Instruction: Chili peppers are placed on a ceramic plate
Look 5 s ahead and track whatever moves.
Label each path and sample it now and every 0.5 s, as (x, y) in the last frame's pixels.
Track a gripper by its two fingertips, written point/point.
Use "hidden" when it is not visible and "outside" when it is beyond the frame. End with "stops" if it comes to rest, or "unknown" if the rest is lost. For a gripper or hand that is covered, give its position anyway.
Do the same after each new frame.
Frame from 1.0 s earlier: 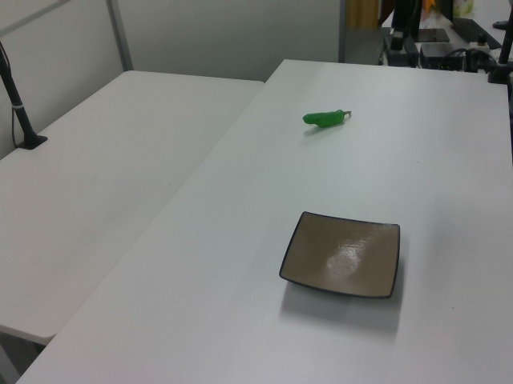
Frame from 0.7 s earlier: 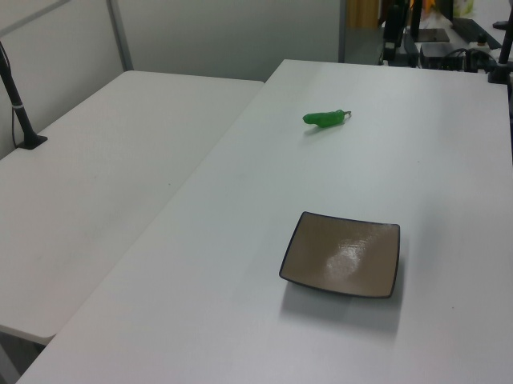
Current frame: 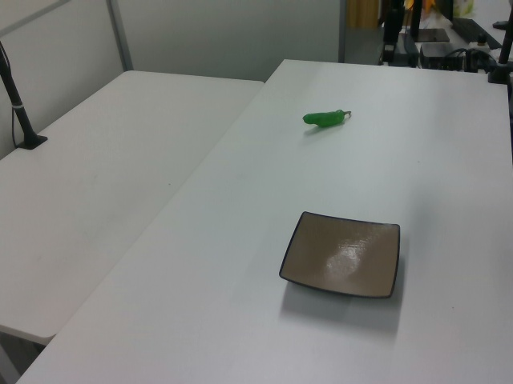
green chili pepper: (325, 119) (325, 119) (325, 119) (325, 119) (325, 119) (326, 119) (329, 120) (330, 118) (341, 93) (369, 63) (396, 64)
gripper: (390, 48)/(386, 61) (364, 53)/(370, 66) (331, 65)/(339, 80) (313, 90)/(319, 108) (310, 104)/(316, 124) (311, 112)/(316, 130) (311, 118)/(315, 130) (312, 121)/(314, 128) (315, 99)/(317, 106) (348, 62)/(352, 67) (373, 67)/(376, 71)

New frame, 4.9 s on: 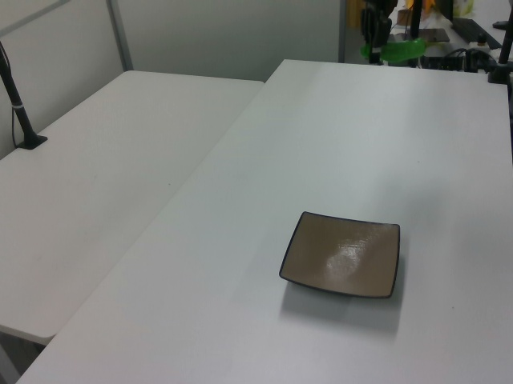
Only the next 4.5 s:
green chili pepper: (394, 51) (402, 98) (385, 174) (356, 225) (343, 242) (341, 247) (338, 252) stops
gripper: (369, 60)/(373, 64) (374, 103)/(375, 109) (358, 176)/(357, 184) (328, 224)/(325, 232) (317, 238)/(314, 246) (315, 243)/(311, 252) (316, 242)/(311, 255) (318, 232)/(309, 256) (317, 200)/(306, 222) (376, 108)/(362, 125)

